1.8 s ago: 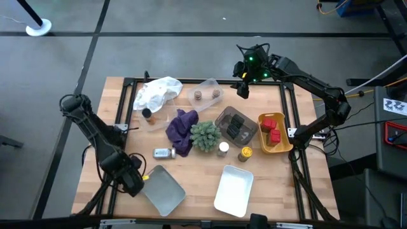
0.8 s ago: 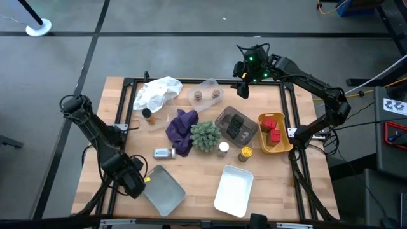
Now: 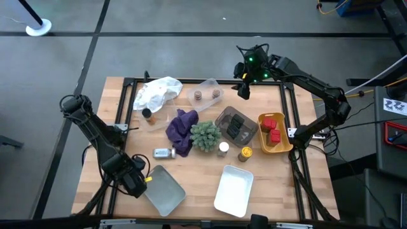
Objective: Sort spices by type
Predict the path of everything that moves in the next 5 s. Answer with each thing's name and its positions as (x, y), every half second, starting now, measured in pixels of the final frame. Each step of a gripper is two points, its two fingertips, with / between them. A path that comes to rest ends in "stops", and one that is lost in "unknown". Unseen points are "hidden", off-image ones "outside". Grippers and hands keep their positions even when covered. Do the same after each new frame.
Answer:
purple spice jar with black cap: (139, 165) (139, 165) (139, 165) (139, 167) (140, 166) (139, 165) (141, 157) (146, 146) (160, 126) (166, 117) (166, 115)
robot's left gripper: (127, 180)/(135, 188) (126, 179)/(134, 187) (125, 180)/(133, 188) (128, 182)/(136, 190) (128, 183)/(133, 189) (127, 183)/(133, 188) (119, 169)/(126, 173) (138, 144)/(144, 146) (156, 123)/(161, 126) (156, 109)/(162, 112) (155, 108)/(161, 112)

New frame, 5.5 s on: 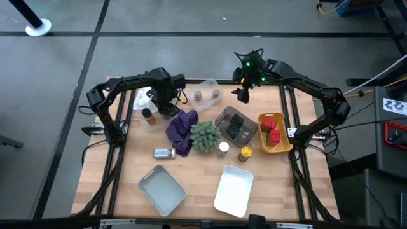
white-capped spice jar: (223, 150) (223, 150) (223, 150) (223, 150) (223, 150) (223, 150) (223, 150) (223, 150) (223, 150) (220, 151) (210, 154)
robot's left gripper: (160, 109)/(166, 114) (160, 108)/(166, 114) (159, 109)/(164, 115) (167, 101)/(171, 108) (179, 80)/(184, 88) (176, 86)/(180, 95) (179, 102)/(182, 111) (183, 107)/(186, 116) (184, 111)/(186, 121) (185, 115)/(187, 124) (186, 118)/(187, 128)
robot's right gripper: (232, 92)/(234, 82) (232, 92)/(234, 82) (232, 92)/(234, 82) (232, 92)/(234, 82) (226, 110)/(226, 101) (226, 131)/(228, 120) (224, 144)/(226, 133) (222, 152)/(225, 141) (222, 152)/(224, 141) (221, 152)/(223, 143) (216, 157)/(218, 148)

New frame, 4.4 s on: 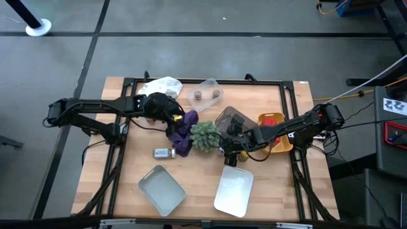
white-capped spice jar: (223, 150) (212, 154) (201, 157) (191, 163) (183, 172) (174, 180) (172, 184) stops
robot's left gripper: (185, 114)/(187, 124) (186, 117)/(187, 127) (180, 115)/(181, 125) (161, 105)/(163, 114) (160, 105)/(163, 114) (161, 106)/(164, 115) (163, 107)/(167, 117) (165, 109)/(169, 118) (167, 109)/(170, 118) (167, 109)/(170, 118) (170, 119)/(172, 129)
robot's right gripper: (222, 151)/(224, 143) (217, 155)/(219, 147) (207, 158)/(207, 148) (196, 165)/(192, 154) (181, 180)/(176, 171) (173, 184)/(168, 175) (175, 186)/(170, 178) (177, 187)/(172, 179) (178, 185)/(172, 176) (178, 185)/(171, 174) (187, 163)/(181, 150)

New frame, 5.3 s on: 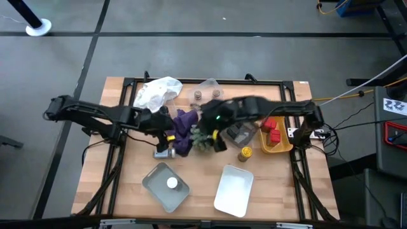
white-capped spice jar with gray label: (164, 153) (164, 153) (162, 155) (159, 156) (158, 156) (158, 156) (160, 156) (163, 154) (165, 151) (167, 148) (165, 142)
robot's left gripper: (174, 129)/(176, 139) (175, 142)/(176, 151) (171, 144)/(172, 153) (172, 145)/(172, 154) (171, 145)/(173, 154) (164, 144)/(169, 152) (164, 146)/(169, 154) (162, 147)/(167, 154) (167, 148)/(170, 153) (176, 134)/(180, 139) (168, 134)/(172, 139)
robot's right gripper: (199, 144)/(196, 130) (222, 123)/(220, 109) (225, 118)/(224, 104) (226, 118)/(225, 105) (226, 118)/(225, 105) stops

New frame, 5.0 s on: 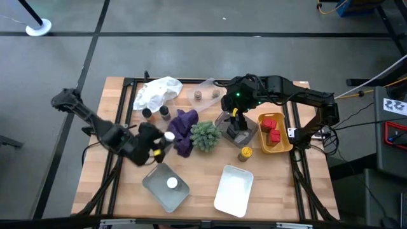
white-capped spice jar with gray label: (165, 142) (163, 163) (165, 169) (167, 170) stops
robot's left gripper: (168, 134)/(172, 139) (166, 156)/(170, 163) (168, 165)/(171, 172) (169, 166)/(173, 174) (169, 167)/(174, 176) (168, 165)/(173, 175) (168, 145)/(174, 155) (164, 114)/(170, 123) (185, 98)/(187, 107) (165, 101)/(168, 109) (153, 107)/(155, 114)
robot's right gripper: (224, 120)/(223, 108) (222, 120)/(221, 107) (222, 120)/(222, 107) (221, 120)/(222, 107) (221, 120)/(222, 107) (222, 120)/(223, 108) (236, 129)/(237, 117) (238, 136)/(239, 123) (246, 127)/(249, 114) (252, 131)/(256, 118) (254, 136)/(260, 125)

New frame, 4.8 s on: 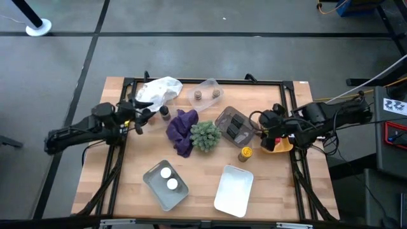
yellow-capped spice jar: (245, 154) (245, 154) (245, 154) (245, 154) (245, 154) (245, 154) (246, 154) (246, 154) (244, 155) (240, 156) (237, 163)
robot's left gripper: (154, 104)/(157, 111) (157, 111)/(158, 119) (161, 116)/(162, 124) stops
robot's right gripper: (255, 134)/(259, 122) (245, 145)/(250, 135) (241, 151)/(247, 142) (243, 152)/(249, 143) (241, 151)/(247, 142) (241, 153)/(247, 144) (243, 155)/(249, 146) (244, 156)/(249, 147) (243, 157)/(248, 150) (238, 159)/(241, 151) (237, 164)/(239, 155)

